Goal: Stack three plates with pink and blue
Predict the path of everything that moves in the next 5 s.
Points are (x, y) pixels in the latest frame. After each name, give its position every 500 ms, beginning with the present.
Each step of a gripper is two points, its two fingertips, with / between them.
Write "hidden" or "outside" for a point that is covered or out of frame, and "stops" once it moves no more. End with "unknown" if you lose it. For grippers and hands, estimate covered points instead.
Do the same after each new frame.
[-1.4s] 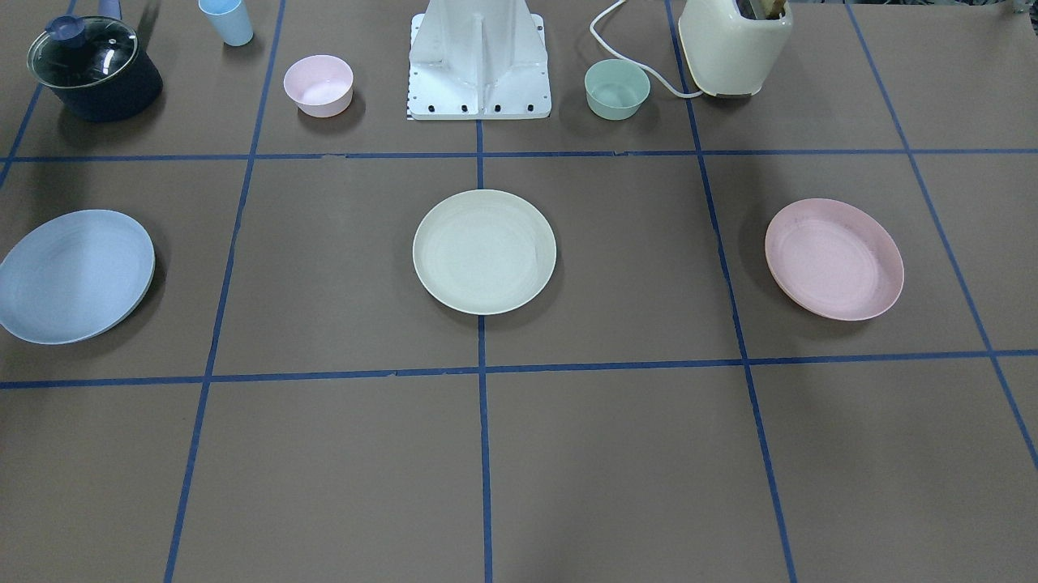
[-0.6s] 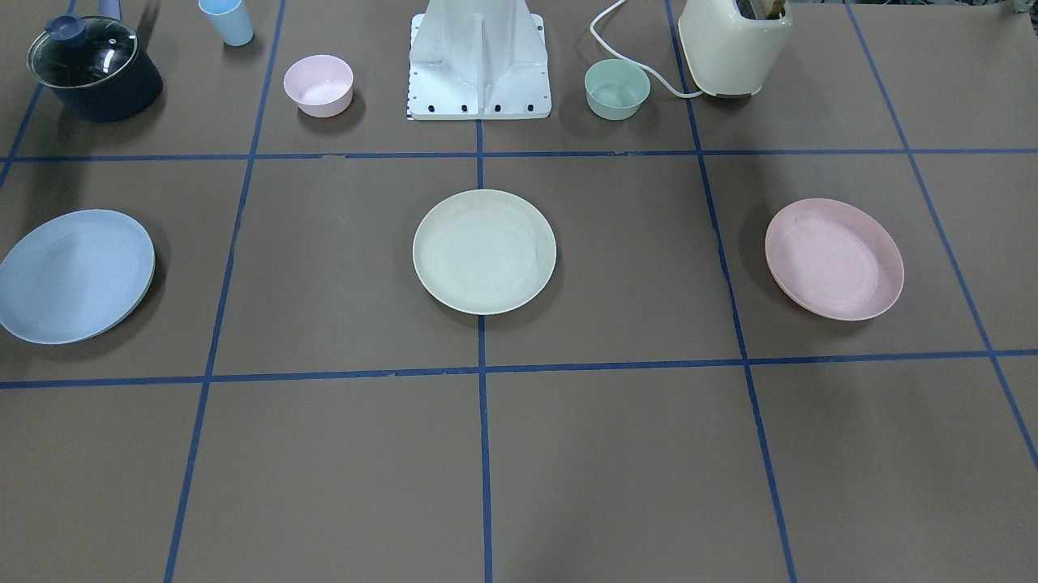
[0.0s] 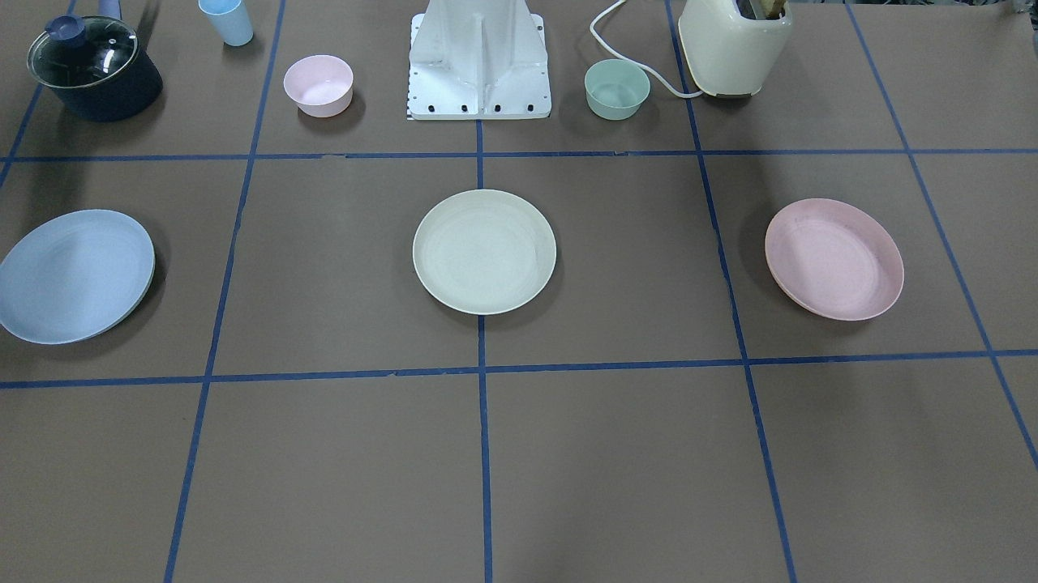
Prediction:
pink plate: (834, 259) (834, 259) (834, 259) (834, 259) (834, 259) (830, 255) (824, 248) (816, 241) (739, 229) (648, 213) (557, 198)
robot's left gripper: outside (1035, 238)/(980, 223) (973, 244)/(923, 232) (917, 243)/(871, 231) (906, 249)/(866, 238) (896, 254)/(866, 246) (878, 252)/(872, 250) (871, 251)/(866, 249) (849, 238)/(847, 237) (774, 221)/(771, 220) (626, 197)/(623, 197)

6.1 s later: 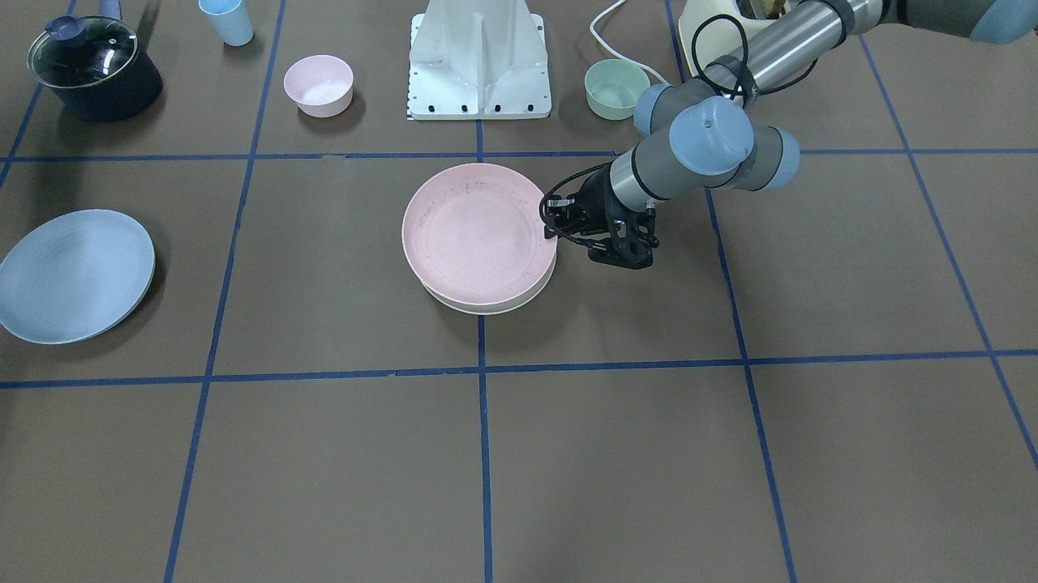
blue plate: (75, 275) (75, 275) (75, 275) (75, 275) (75, 275) (75, 275) (75, 275) (75, 275) (75, 275) (86, 275) (102, 275)
robot's left gripper: (549, 234)/(546, 233) (543, 246)/(540, 245) (545, 245)/(543, 245) (544, 240)/(542, 240) (548, 240)/(538, 237) (563, 235)/(522, 222) (592, 230)/(552, 215) (599, 230)/(558, 214) stops
robot's right gripper: outside outside outside outside outside outside outside outside (5, 269)/outside (22, 269)/outside (17, 270)/(13, 270)

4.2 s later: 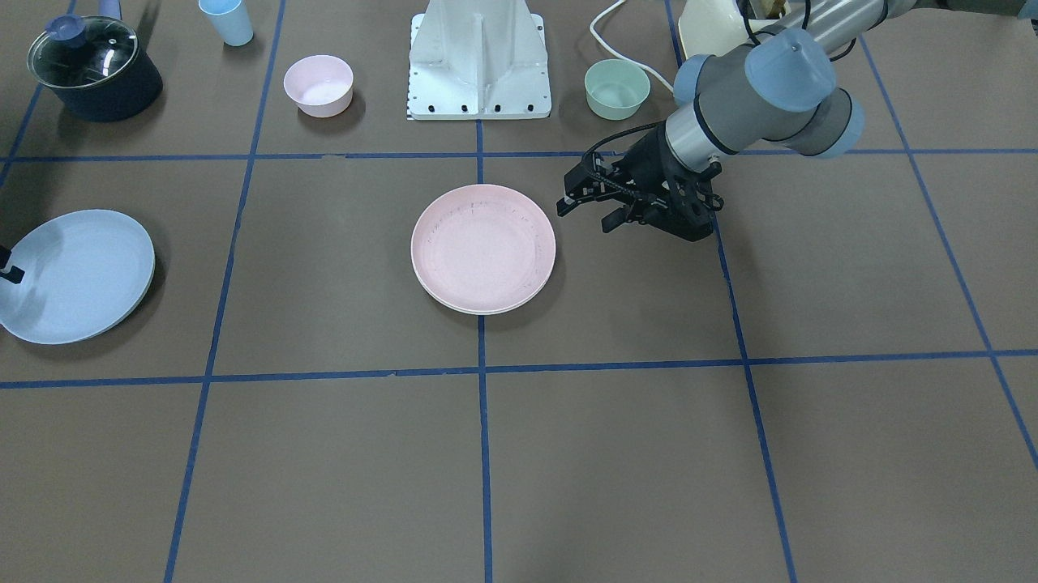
blue plate: (75, 275) (91, 275) (108, 275) (212, 280) (341, 267) (468, 245) (475, 240) (482, 236) (482, 246) stops
robot's left gripper: (600, 228)/(558, 212) (603, 225)/(562, 209) (608, 223)/(567, 207) (669, 225)/(630, 210) (700, 228)/(662, 212) (701, 228)/(662, 212) (700, 228)/(662, 213) (701, 228)/(662, 213) (701, 229)/(662, 214) (727, 236)/(688, 219) (833, 258)/(790, 237)
robot's right gripper: (13, 269)/outside (18, 271)/outside (25, 268)/(21, 269) (126, 269)/(123, 270) (316, 256)/(314, 256) (400, 226)/(397, 226) (411, 216)/(409, 216) (416, 215)/(413, 215) (426, 216)/(399, 216) (391, 236)/(344, 232) (244, 273)/(192, 274)

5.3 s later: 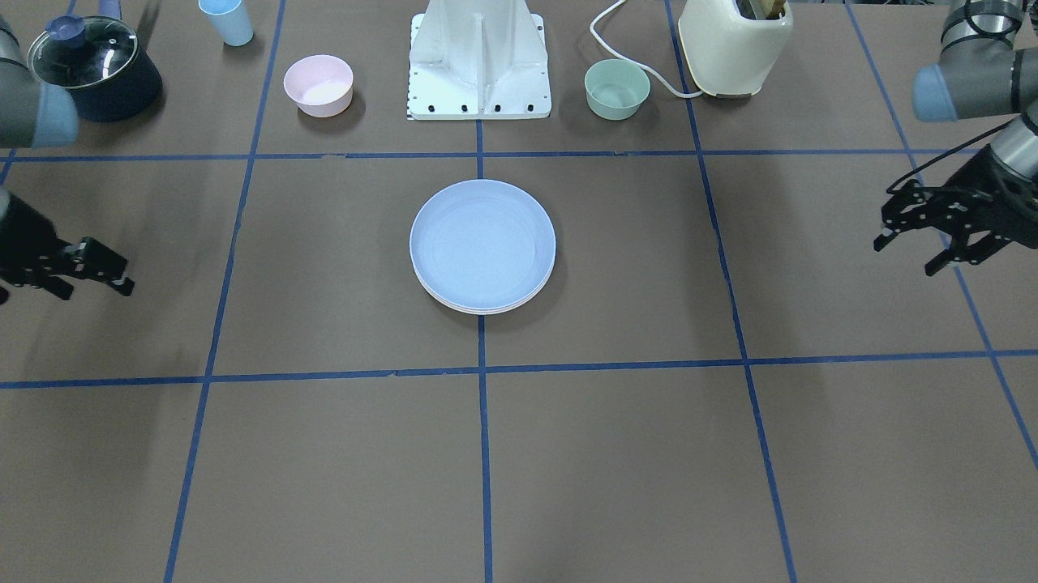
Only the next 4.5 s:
robot's left gripper: (921, 271)/(873, 248) outside/(998, 256) outside/(1034, 250) outside outside outside outside outside outside outside
robot's right gripper: (127, 283)/(70, 286) outside outside outside outside outside outside outside outside outside

